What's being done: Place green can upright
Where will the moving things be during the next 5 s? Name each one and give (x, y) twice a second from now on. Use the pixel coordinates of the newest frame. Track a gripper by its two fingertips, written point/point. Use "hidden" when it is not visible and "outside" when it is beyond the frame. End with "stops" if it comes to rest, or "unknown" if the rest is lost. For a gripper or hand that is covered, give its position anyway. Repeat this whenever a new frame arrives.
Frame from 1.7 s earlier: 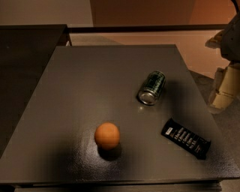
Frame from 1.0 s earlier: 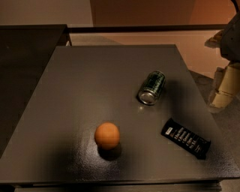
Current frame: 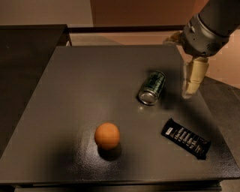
green can: (152, 88) (152, 88) (152, 88) (152, 88) (152, 88) (152, 88) (152, 88) (152, 88) (151, 86) (148, 81) (140, 73)
robot gripper: (164, 43)/(185, 97) (151, 45)/(183, 94) (139, 51)/(180, 93) (131, 59)/(178, 93) (127, 66)/(177, 93) (126, 72)/(176, 94) (128, 76)/(173, 96) (133, 82)/(167, 97) (137, 84)/(161, 94) (135, 80)/(158, 89) (128, 71)/(150, 82)

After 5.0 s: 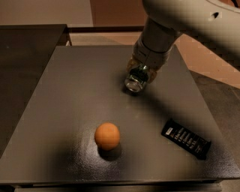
green can: (140, 73) (133, 68) (127, 64) (124, 60) (122, 54) (118, 48) (117, 47) (115, 47) (113, 47) (111, 49) (111, 51)
robot gripper: (128, 71)/(150, 82) (120, 67)/(142, 78) (115, 63)/(137, 74) (111, 59)/(134, 70) (109, 55)/(131, 63) (107, 51)/(126, 55) (106, 50)/(124, 52) (105, 51)/(122, 49) (103, 52)/(119, 47) (102, 53)/(118, 48) (102, 55)/(118, 48)

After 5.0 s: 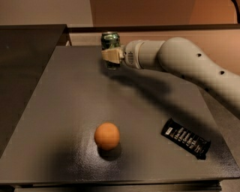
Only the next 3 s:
green can: (111, 51) (108, 50) (107, 51) (107, 53) (106, 55) (106, 57) (106, 59)
robot gripper: (102, 55)/(118, 48) (99, 55)/(115, 47) (98, 56)/(114, 48) (98, 59)/(114, 50) (97, 61)/(114, 52) (97, 63)/(113, 54) (96, 64)/(114, 55)

